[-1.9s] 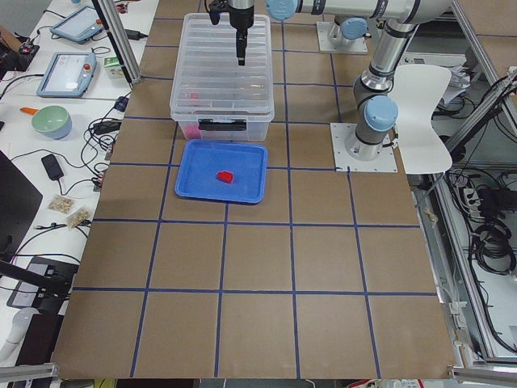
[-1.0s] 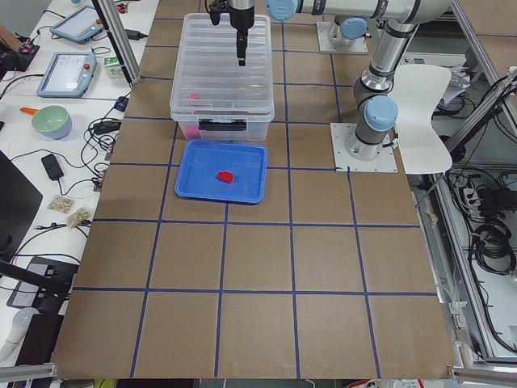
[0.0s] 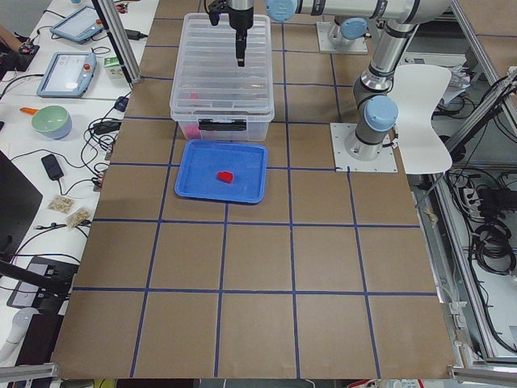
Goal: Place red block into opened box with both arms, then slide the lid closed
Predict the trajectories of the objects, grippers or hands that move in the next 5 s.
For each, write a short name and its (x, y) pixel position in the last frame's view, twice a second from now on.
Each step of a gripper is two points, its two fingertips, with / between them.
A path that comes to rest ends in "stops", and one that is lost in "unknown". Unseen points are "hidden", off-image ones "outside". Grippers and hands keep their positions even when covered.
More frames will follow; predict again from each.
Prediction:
red block: (225, 176) (225, 176) (225, 176) (225, 176) (225, 176) (225, 176) (225, 176) (225, 175) (226, 174) (227, 172) (227, 149)
clear plastic lid: (224, 62) (224, 62) (224, 62) (224, 62) (224, 59) (224, 55) (225, 44) (225, 40) (225, 36) (225, 33) (226, 31)
robot's left gripper: (241, 67)/(243, 52) (239, 73)/(241, 57) (233, 91)/(235, 75) (226, 128)/(230, 110) (221, 156)/(228, 138) (221, 171)/(230, 153) (222, 178)/(230, 160) (220, 185)/(228, 168) (223, 184)/(226, 176) (225, 178)/(228, 172) (222, 158)/(225, 152)
robot's right gripper: (245, 9)/outside (238, 15)/(240, 5) (237, 18)/(239, 8) (237, 20)/(239, 9) (236, 19)/(239, 9) (235, 15)/(238, 4) (235, 8)/outside (235, 4)/outside (235, 2)/outside outside outside

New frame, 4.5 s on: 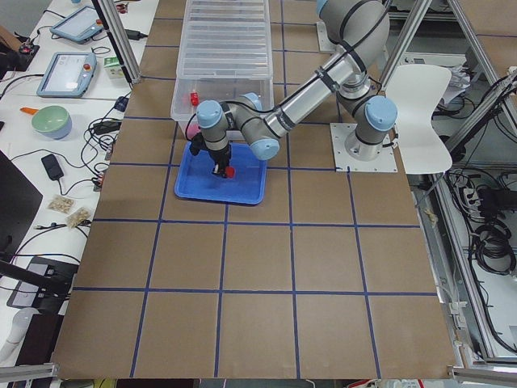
red block: (227, 172) (227, 147) (226, 122) (226, 98) (232, 102) (238, 106) hidden hidden hidden hidden hidden
robot's left gripper: (225, 178)/(228, 171) (221, 156)/(225, 150) (220, 120)/(224, 114) (224, 102)/(226, 96) (233, 106)/(235, 100) (237, 113)/(238, 107) (237, 117)/(238, 111) (238, 123)/(239, 118) (241, 126)/(242, 120) (238, 125)/(239, 111) (235, 111)/(237, 95)

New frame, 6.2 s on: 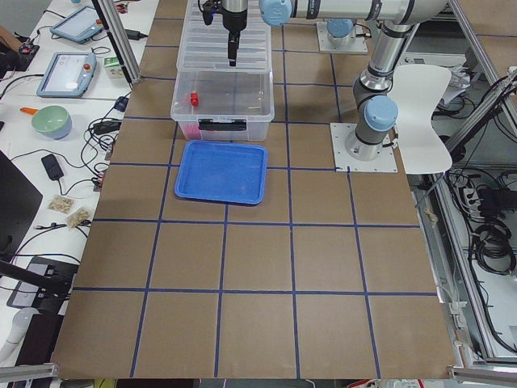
clear plastic lid: (226, 27) (226, 28) (226, 29) (226, 35) (225, 42) (225, 49) (225, 56) (225, 61) stops
robot's right gripper: outside outside outside outside (234, 2)/outside (233, 9)/outside (233, 15)/(237, 3) (234, 16)/(238, 4) (235, 9)/outside outside outside

